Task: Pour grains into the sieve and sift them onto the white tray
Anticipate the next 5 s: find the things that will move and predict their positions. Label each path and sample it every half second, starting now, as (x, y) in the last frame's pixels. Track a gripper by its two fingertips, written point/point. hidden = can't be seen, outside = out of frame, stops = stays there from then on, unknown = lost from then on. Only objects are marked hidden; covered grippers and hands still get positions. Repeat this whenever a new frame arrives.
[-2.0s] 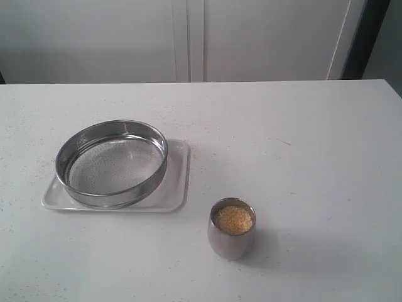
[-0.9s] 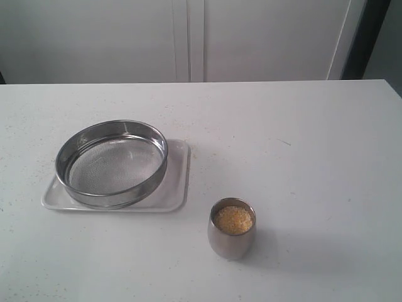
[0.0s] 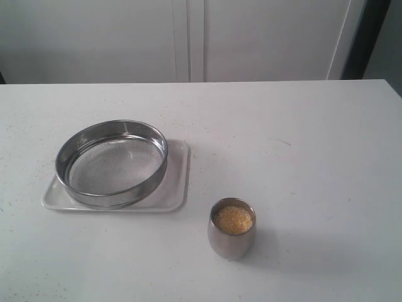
robot's right gripper: outside (348, 86)/(348, 86) (271, 118)/(271, 118) (243, 148)/(278, 107) (238, 154)/(276, 112) (224, 172)/(259, 128) (208, 214)/(238, 167) (206, 234)/(235, 187) (206, 237)/(233, 191) (209, 248)/(234, 202) (209, 246)/(232, 200)

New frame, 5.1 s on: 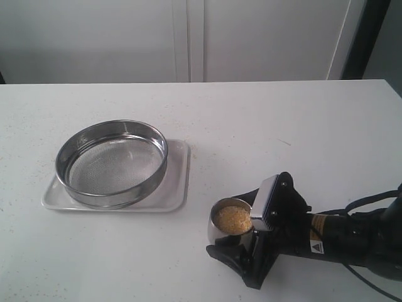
small steel cup: (232, 228) (233, 225) (236, 213) (238, 193) (231, 166) (207, 140) (160, 121) (125, 111) (137, 108) (141, 106) (143, 108)
robot's right gripper: (210, 249)/(232, 203) (213, 242)/(232, 206) (212, 231)/(232, 195) (211, 214)/(234, 180) (204, 187)/(228, 157) (179, 164)/(205, 135) (134, 140)/(167, 111) (100, 131)/(132, 103) (125, 125)/(145, 86) (128, 114)/(150, 77) (133, 110)/(162, 79)

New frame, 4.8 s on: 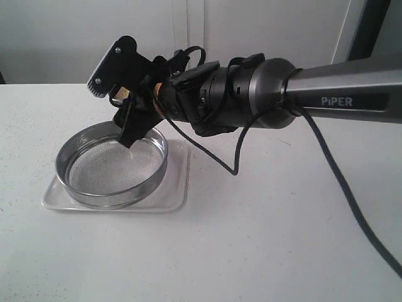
small steel cup: (135, 104) (151, 111) (155, 119) (151, 121) (152, 125) (154, 123) (154, 123) (147, 120) (142, 114) (136, 107) (130, 97)
robot's right gripper: (123, 114)/(148, 79) (141, 124)/(170, 93) (147, 141)/(163, 101) (143, 149)/(151, 109) (152, 149)/(155, 109) (159, 137)/(156, 98) (167, 139)/(160, 101) (160, 137)/(148, 99) (156, 127)/(138, 91) (156, 118)/(131, 85) (148, 98)/(115, 70)

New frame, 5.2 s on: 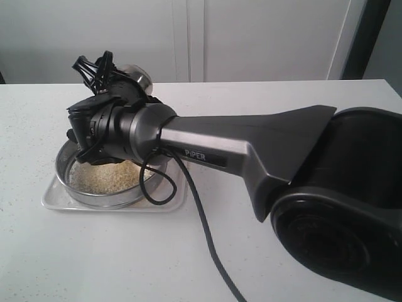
small steel cup: (128, 92) (129, 108) (119, 107) (114, 102) (111, 97) (94, 110) (84, 138) (80, 152) (99, 136) (167, 122) (217, 108)
robot's right gripper: (149, 99)/(114, 72) (152, 114)/(117, 95) (135, 102)/(95, 88) (136, 107)/(98, 89) (130, 108)/(113, 70) (80, 125)/(86, 82) (80, 152)/(84, 103) (76, 188)/(77, 131) (68, 157)/(99, 120) (148, 149)/(175, 121) (189, 121)/(221, 104)

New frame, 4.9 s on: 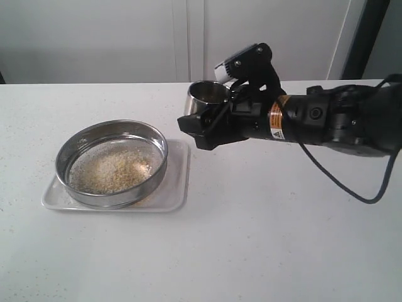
small steel cup: (207, 108) (258, 107) (274, 126) (281, 142) (265, 155) (249, 162) stops
robot's right gripper: (181, 124)/(212, 106) (233, 116)/(272, 105) (249, 129)/(287, 123) (257, 143)/(294, 138) (242, 162)/(276, 151) (227, 171)/(257, 154) (226, 172)/(260, 155) (228, 154)/(264, 138) (239, 130)/(269, 119) (286, 145)/(286, 145) (323, 161)/(323, 160)

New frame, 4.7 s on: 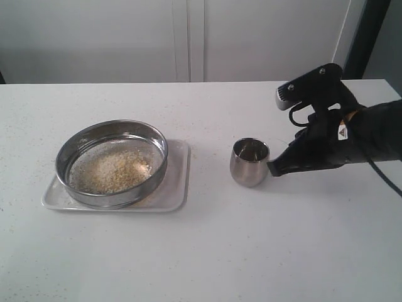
robot's left gripper: outside outside outside outside outside outside outside outside (17, 120)/(19, 120) (33, 125)/(68, 124) (45, 134)/(76, 132)
robot's right gripper: (295, 150)/(295, 150) (353, 167)/(353, 167) (395, 160)/(395, 160) (397, 156)/(397, 156) stops

